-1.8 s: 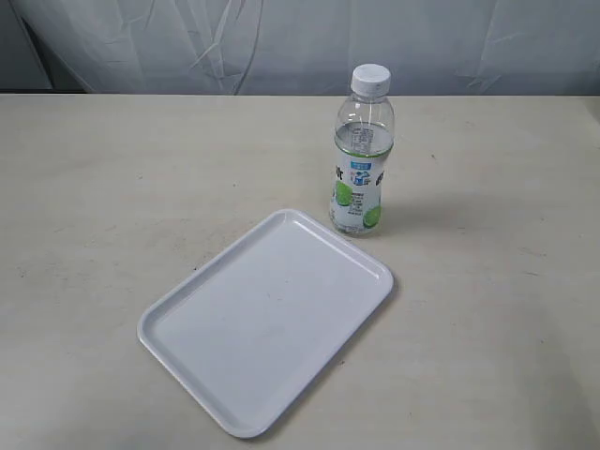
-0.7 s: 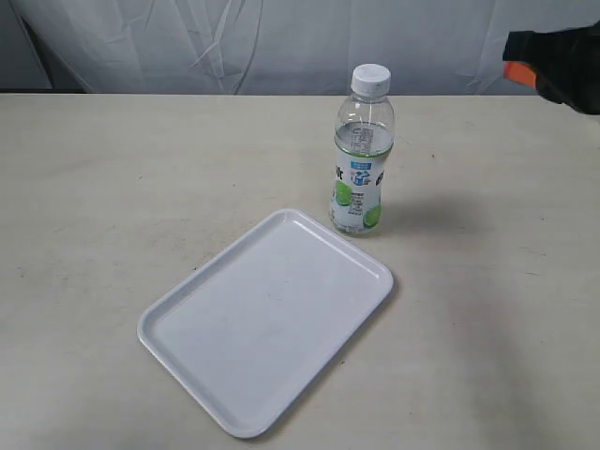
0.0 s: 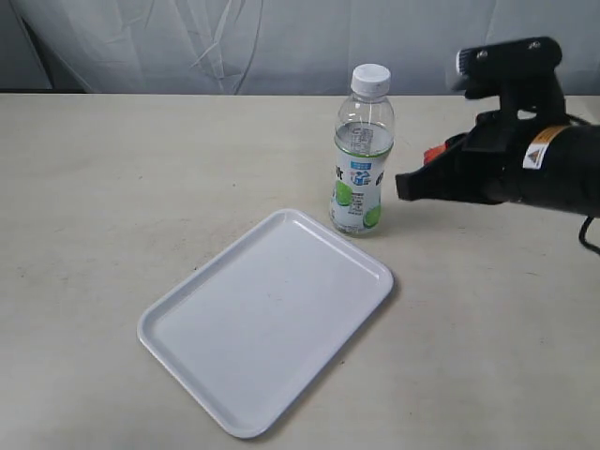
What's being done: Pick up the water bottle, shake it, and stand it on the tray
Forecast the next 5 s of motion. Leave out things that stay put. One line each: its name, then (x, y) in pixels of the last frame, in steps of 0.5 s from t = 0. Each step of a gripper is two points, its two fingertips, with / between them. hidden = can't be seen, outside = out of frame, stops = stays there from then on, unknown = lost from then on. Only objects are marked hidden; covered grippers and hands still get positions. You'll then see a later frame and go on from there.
clear water bottle with white cap: (362, 153) (362, 153) (362, 153) (362, 153) (362, 153) (360, 152) (345, 151) (311, 149) (332, 136) (348, 121) (345, 164)
robot's right gripper: (432, 158)/(432, 158) (415, 195)/(415, 195) (369, 211)/(400, 199) (342, 173)/(415, 155) (325, 180)/(393, 162) (331, 172)/(374, 161) (331, 173)/(375, 162) (278, 187)/(326, 160) (292, 193)/(339, 162) (317, 171)/(368, 147) (309, 170)/(362, 143)

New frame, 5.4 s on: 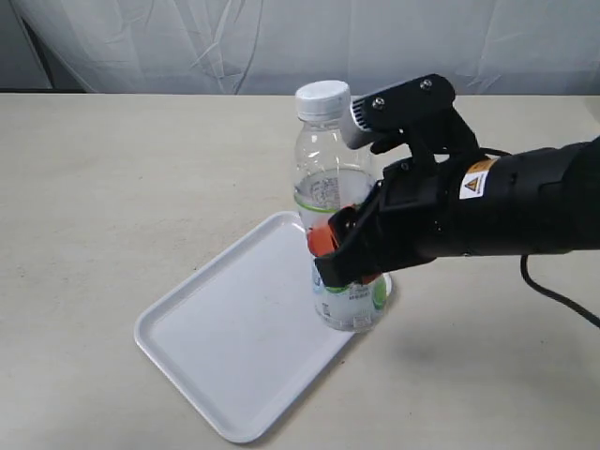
clear water bottle with white cap: (337, 210) (367, 130) (369, 124) (375, 76) (336, 115) (296, 203) (269, 220) stops
robot's right gripper: (312, 238)/(360, 206) (339, 186)/(390, 163) (377, 153)/(430, 144) (331, 192)/(384, 172) (304, 171)/(357, 154) (253, 216)/(296, 188) (249, 250)/(289, 218) (252, 253)/(291, 221) (263, 271)/(306, 242) (336, 273)/(361, 258) (413, 240)/(414, 240)

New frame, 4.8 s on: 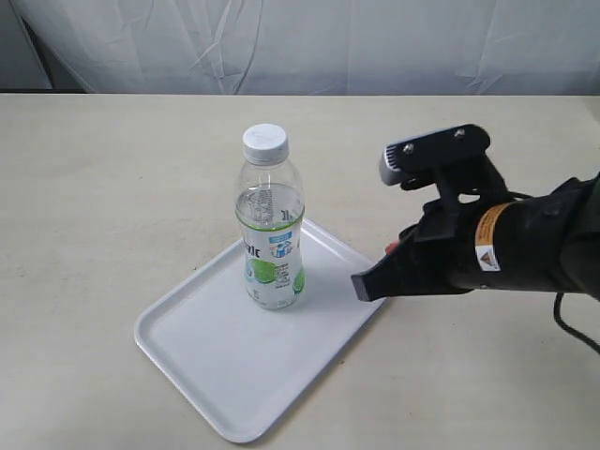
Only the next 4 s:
robot's right gripper: (392, 255)/(392, 255) (447, 247)/(447, 246) (455, 235)/(456, 235) outside outside outside stops

